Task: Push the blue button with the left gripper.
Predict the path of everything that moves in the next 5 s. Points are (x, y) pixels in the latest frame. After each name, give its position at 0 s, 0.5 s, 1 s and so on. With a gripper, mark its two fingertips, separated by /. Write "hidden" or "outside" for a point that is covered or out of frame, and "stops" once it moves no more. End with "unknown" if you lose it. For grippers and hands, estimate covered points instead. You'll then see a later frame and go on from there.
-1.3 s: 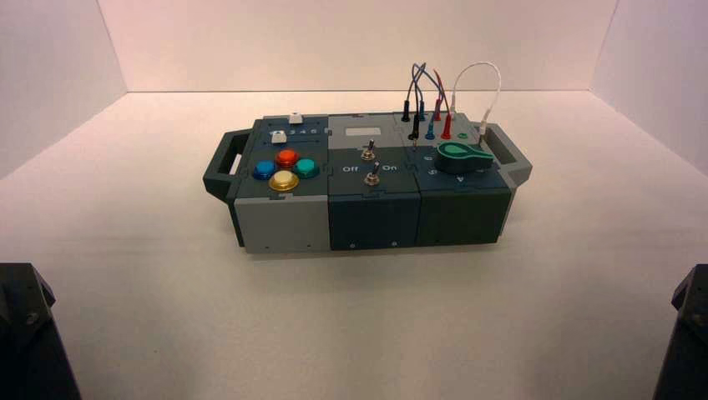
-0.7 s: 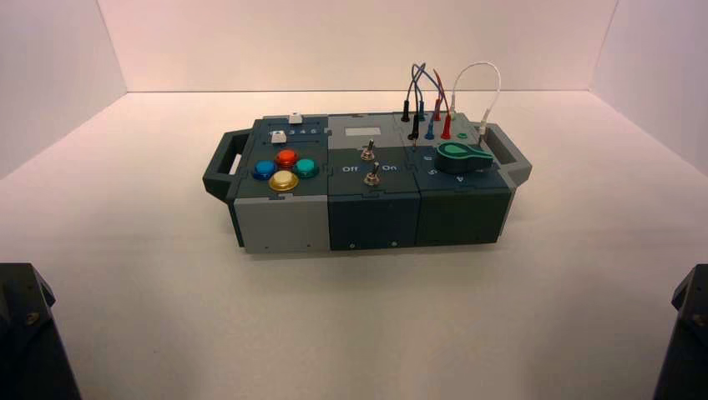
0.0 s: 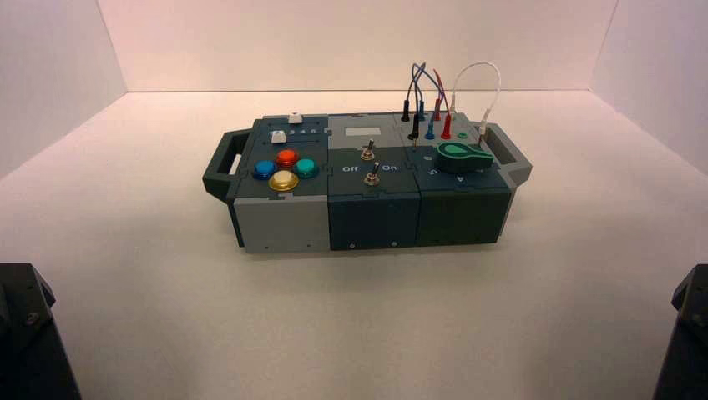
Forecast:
robot's left gripper: outside outside outside (225, 50)/(226, 50) (251, 101)/(251, 101) (260, 141)/(261, 141) (271, 153)/(272, 153) (276, 166)/(277, 166) (286, 173)/(286, 173) (278, 162)/(278, 162) (278, 147)/(278, 147)
robot's right gripper: outside outside (411, 24)/(411, 24) (391, 58)/(392, 58) (394, 62)/(394, 62) (395, 64)/(395, 64) stops

